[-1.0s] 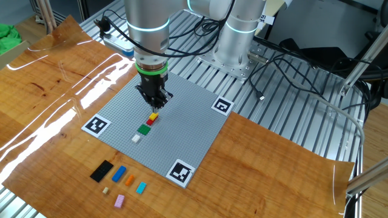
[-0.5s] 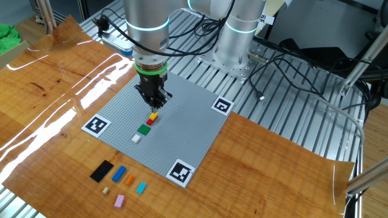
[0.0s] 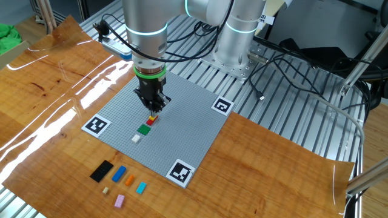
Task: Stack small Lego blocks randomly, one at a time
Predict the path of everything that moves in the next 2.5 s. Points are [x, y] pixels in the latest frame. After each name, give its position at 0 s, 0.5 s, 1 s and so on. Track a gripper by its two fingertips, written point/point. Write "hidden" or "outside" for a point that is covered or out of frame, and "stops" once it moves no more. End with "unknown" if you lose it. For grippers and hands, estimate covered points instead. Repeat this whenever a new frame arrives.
gripper: [154, 115]/[154, 115] [155, 114]/[155, 114] [157, 111]/[157, 111] [156, 113]/[156, 113] [156, 112]/[156, 112] [161, 106]/[161, 106]

